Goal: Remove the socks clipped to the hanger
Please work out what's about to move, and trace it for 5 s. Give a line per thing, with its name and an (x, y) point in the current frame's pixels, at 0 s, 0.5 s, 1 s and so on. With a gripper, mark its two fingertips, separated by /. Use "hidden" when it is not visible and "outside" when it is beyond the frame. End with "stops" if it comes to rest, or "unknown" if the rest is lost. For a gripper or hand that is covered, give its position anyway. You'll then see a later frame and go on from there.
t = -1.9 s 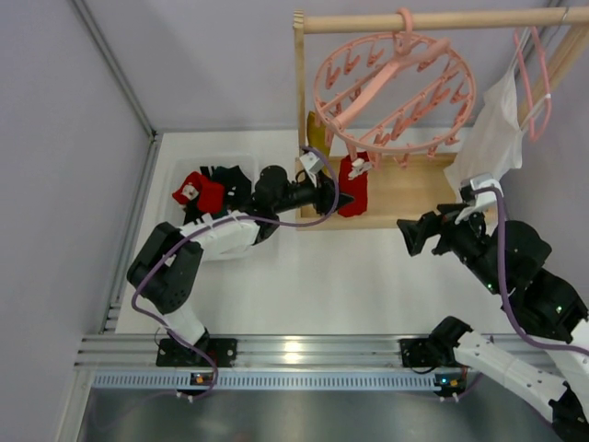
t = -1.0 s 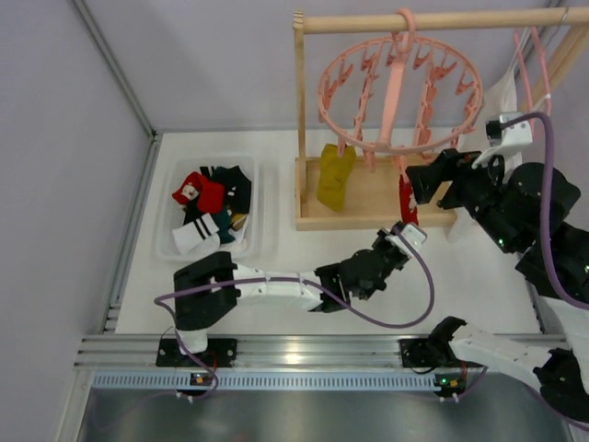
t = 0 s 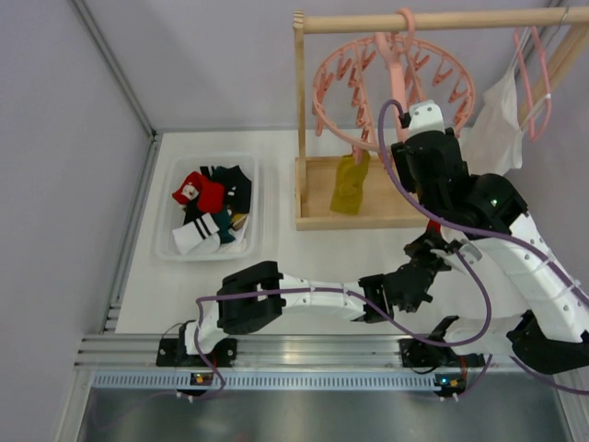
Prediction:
red Christmas sock: (430, 207) hidden hidden (401, 240) (308, 224) (269, 217) (237, 210) hidden (237, 210) stops
mustard yellow sock: (350, 183) (349, 184) (352, 187) (358, 192) (371, 192) (372, 192) (371, 193) (356, 195) (362, 194) (369, 199) (385, 195)
robot's left gripper: (437, 226)/(437, 226) (438, 227)/(438, 227) (440, 229)/(440, 229) (395, 251)/(395, 251) (295, 206)/(295, 206) (213, 175)/(213, 175) (196, 188)/(228, 177) (287, 191)/(313, 203) (337, 198)/(355, 221) (369, 219)/(369, 220) (386, 220)/(386, 220)
robot's right gripper: (413, 167)/(439, 159) (410, 160)/(432, 154) (420, 154)/(432, 151) (415, 158)/(429, 155) (406, 173)/(447, 168) (419, 189)/(464, 188) (425, 192)/(471, 191) (418, 203)/(460, 198) (396, 227)/(430, 209) (394, 231)/(425, 210) (393, 181)/(425, 171)

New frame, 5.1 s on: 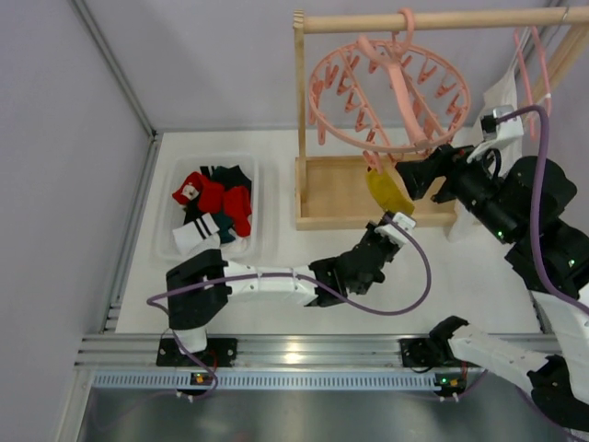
mustard yellow sock: (390, 192) (405, 203) (410, 207) (410, 207) (411, 207) (411, 207) (407, 231) (337, 234) hidden hidden (217, 230)
robot's left gripper: (394, 220)/(394, 220) (420, 230)/(420, 230) (425, 230)/(425, 230) (425, 230)/(425, 230) (425, 230)/(425, 230) (424, 232)/(424, 232) (418, 238)/(418, 238) (343, 216)/(343, 216) (251, 201)/(251, 201) (199, 210)/(231, 201) (188, 201)/(223, 191)
robot's right gripper: (397, 162)/(428, 156) (380, 169)/(410, 160) (399, 167)/(428, 160) (408, 162)/(437, 156) (396, 161)/(424, 154) (402, 161)/(419, 157) (406, 158)/(417, 155) (391, 172)/(437, 162) (419, 201)/(462, 191) (405, 207)/(447, 195) (405, 219)/(447, 212)

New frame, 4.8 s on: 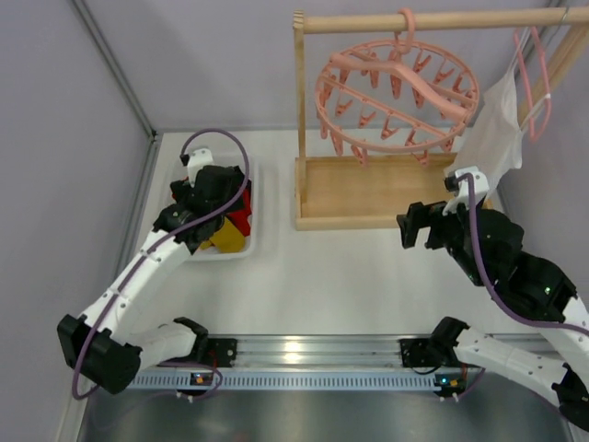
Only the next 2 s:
robot's left gripper: (196, 205)/(230, 196) (166, 207)/(205, 200) (142, 232)/(182, 226) (150, 231)/(190, 227) (153, 230)/(192, 227)
robot's right gripper: (399, 215)/(440, 205) (435, 221)/(479, 220) (447, 233)/(492, 231) stops

